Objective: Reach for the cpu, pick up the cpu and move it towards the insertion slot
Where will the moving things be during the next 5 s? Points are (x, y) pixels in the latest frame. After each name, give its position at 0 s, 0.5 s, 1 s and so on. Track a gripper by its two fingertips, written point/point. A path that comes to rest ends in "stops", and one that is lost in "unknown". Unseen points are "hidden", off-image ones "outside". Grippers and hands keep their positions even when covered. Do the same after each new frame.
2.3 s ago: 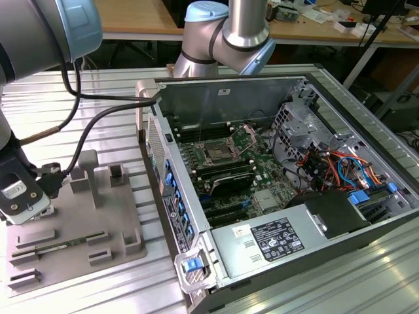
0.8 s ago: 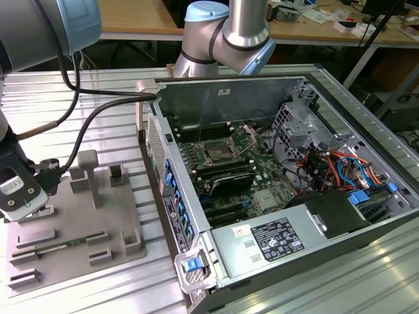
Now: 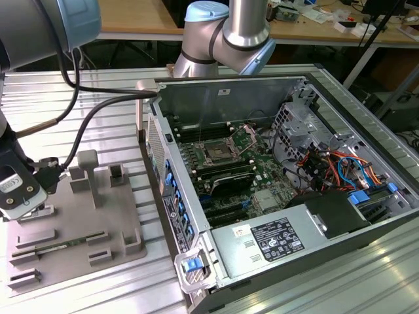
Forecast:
silver square CPU: (23, 211) (22, 211) (22, 210) (21, 209) (20, 208) (19, 207) (18, 206) (17, 205) (16, 204) stops
gripper: (43, 207)/(11, 214) (43, 207)/(11, 214) (43, 206)/(10, 213) (43, 206)/(10, 213) (42, 205)/(9, 212) (42, 204)/(9, 211) (41, 204)/(8, 210) (41, 203)/(7, 210) stops

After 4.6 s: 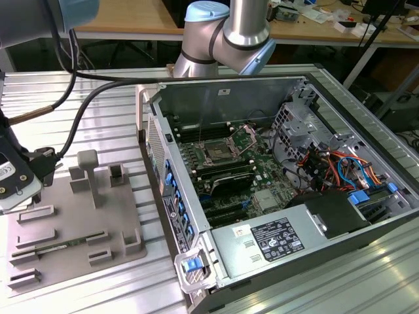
silver square CPU: (15, 203) (14, 203) (14, 202) (13, 201) (12, 200) (12, 199) (11, 198) (10, 197) (9, 196) stops
gripper: (40, 201)/(6, 208) (39, 200)/(5, 207) (39, 200)/(5, 207) (38, 199)/(4, 206) (38, 198)/(3, 205) (37, 197)/(2, 204) (36, 196)/(1, 203) (36, 195)/(1, 202) (35, 194)/outside stops

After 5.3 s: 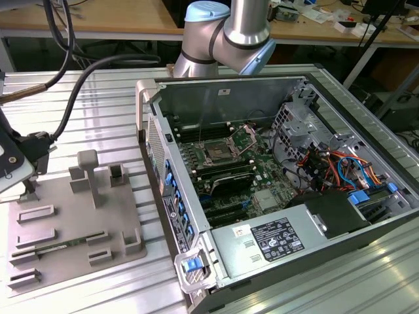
silver square CPU: (7, 194) (7, 193) (6, 191) (5, 190) (4, 188) (3, 186) (2, 185) (1, 184) (1, 183) stops
gripper: (34, 191)/outside (33, 190)/outside (33, 189)/outside (31, 188)/outside (31, 186)/outside (30, 185)/outside (29, 184)/outside (28, 183)/outside (28, 181)/outside stops

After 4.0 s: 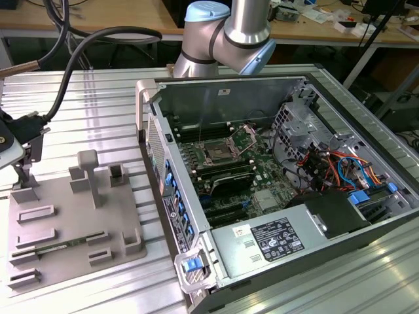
silver square CPU: (1, 183) (0, 181) (0, 180) (0, 179) (0, 178) (0, 177) (0, 177) (2, 177) (4, 177) stops

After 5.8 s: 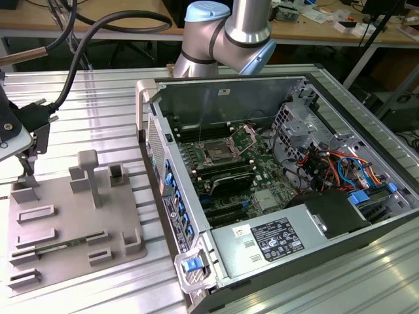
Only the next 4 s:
silver square CPU: (7, 175) (6, 173) (5, 171) (4, 168) (2, 164) (0, 161) (0, 159) (0, 156) (0, 154)
gripper: (32, 175)/outside (31, 173)/outside (31, 172)/outside (29, 169)/outside (27, 165)/outside (25, 162)/outside (24, 159)/outside (22, 155)/outside (21, 155)/outside

